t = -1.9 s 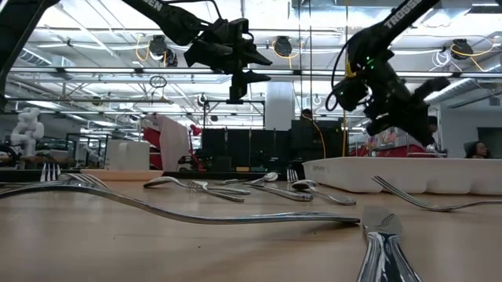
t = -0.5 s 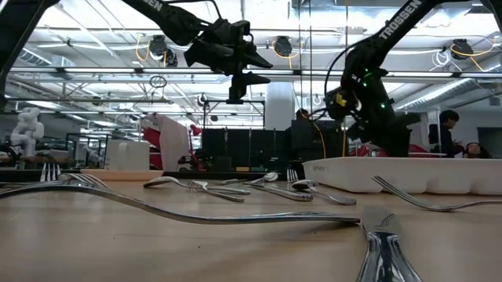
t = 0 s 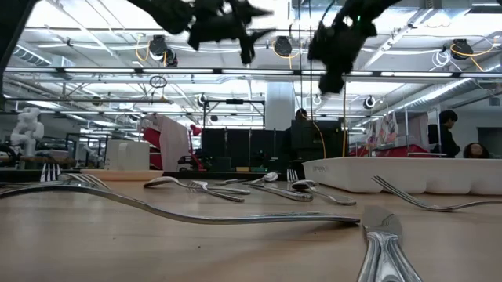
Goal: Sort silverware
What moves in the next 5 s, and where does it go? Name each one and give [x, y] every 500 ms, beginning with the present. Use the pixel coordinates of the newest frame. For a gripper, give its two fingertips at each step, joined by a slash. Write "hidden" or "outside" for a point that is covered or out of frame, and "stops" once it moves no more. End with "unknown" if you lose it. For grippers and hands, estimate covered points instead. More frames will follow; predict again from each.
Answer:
silver fork: [56, 182] [56, 182] [56, 182] [56, 182] [56, 182] [56, 181] [54, 180] [52, 178] [72, 169] [159, 89] [260, 34]
robot's left gripper: [274, 24]/[271, 9] outside [206, 7]/outside [149, 102]/[152, 88] [101, 129]/[98, 122] [87, 158]/[73, 154] [87, 173]/[67, 175] [101, 191]/[82, 196] [109, 174]/[108, 174] [201, 82]/[202, 81] [261, 33]/[261, 32]
robot's right gripper: [322, 85]/[320, 92] outside outside outside outside outside outside outside outside [359, 48]/[358, 51] [368, 14]/[368, 14]

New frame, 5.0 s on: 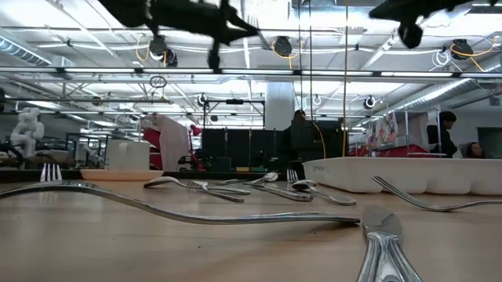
silver fork: [260, 34] [306, 70] [353, 107] [366, 129] [365, 138] [365, 149] [364, 155] [364, 159] hidden hidden hidden
robot's left gripper: [261, 33]/[261, 32] [323, 60]/[323, 59] [356, 97]/[356, 97] [359, 120]/[360, 119] [368, 126]/[368, 126] [361, 144]/[361, 144] [360, 151]/[362, 149] [361, 154]/[366, 147] [349, 156]/[356, 147] [361, 82]/[363, 69] outside
robot's right gripper: [368, 14]/[368, 14] outside outside outside outside outside outside outside outside [400, 39]/[400, 39] [402, 106]/[402, 106]

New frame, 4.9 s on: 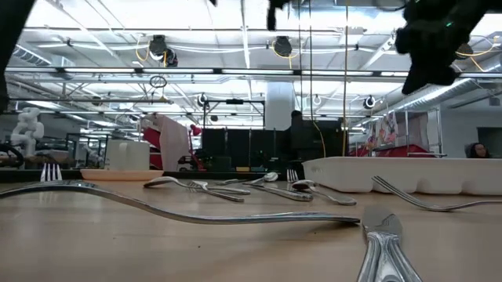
robot's right gripper: [402, 95]/[402, 95] [381, 124]/[381, 124] [372, 141]/[372, 141] [366, 165]/[366, 165] [348, 165]/[348, 165] [363, 168]/[363, 168] [364, 171]/[364, 171] [353, 172]/[353, 172] [349, 171]/[349, 171] [348, 172]/[348, 172] [357, 180]/[357, 180]

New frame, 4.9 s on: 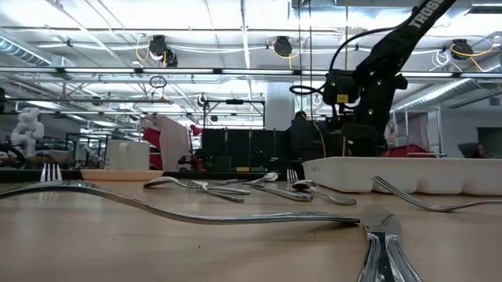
robot's right gripper: [356, 185]/[356, 185] [370, 133]/[370, 133] [465, 164]/[458, 172] [429, 169]/[430, 170] [461, 127]/[461, 127] [497, 187]/[497, 187] [480, 181]/[480, 181] [483, 170]/[483, 170] [483, 179]/[483, 179] outside/[498, 160] [380, 141]/[367, 149]

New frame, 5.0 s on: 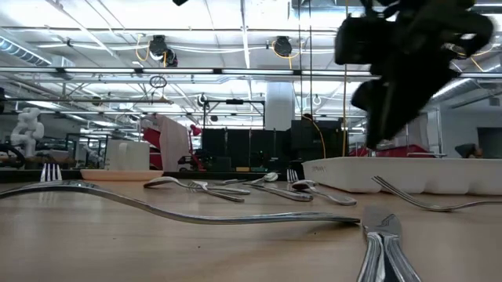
silver fork: [439, 201] [450, 201] [461, 202] [472, 203] [433, 173] [394, 144] [363, 120] hidden hidden hidden hidden
robot's left gripper: outside outside outside outside outside outside outside outside [219, 3]/outside stops
robot's right gripper: [380, 141]/[367, 149] [374, 135]/[355, 143] [392, 193]/[364, 195] [409, 207]/[407, 208] [358, 136]/[358, 136] [346, 82]/[346, 82] [346, 95]/[346, 96] [355, 147]/[355, 147] [346, 161]/[346, 161] [350, 161]/[350, 163] [338, 129]/[338, 132]

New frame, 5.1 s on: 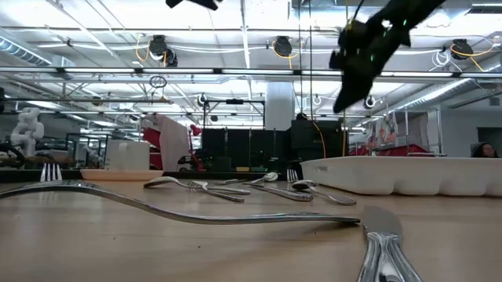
robot's left gripper: [217, 12]/[221, 4] [222, 110]/[230, 109] [223, 163]/[232, 163] [227, 187]/[236, 187] [225, 191]/[226, 191] [211, 172]/[212, 172] [223, 169]/[228, 168] [226, 168]/[236, 167] [220, 184]/[231, 183] [216, 196]/[217, 196] [202, 183]/[204, 183]
robot's right gripper: [333, 108]/[334, 112] [361, 40]/[363, 45] [377, 31]/[378, 38] [380, 34]/[381, 41] [381, 34]/[382, 42] [381, 35]/[382, 42] [387, 43]/[387, 50] stops

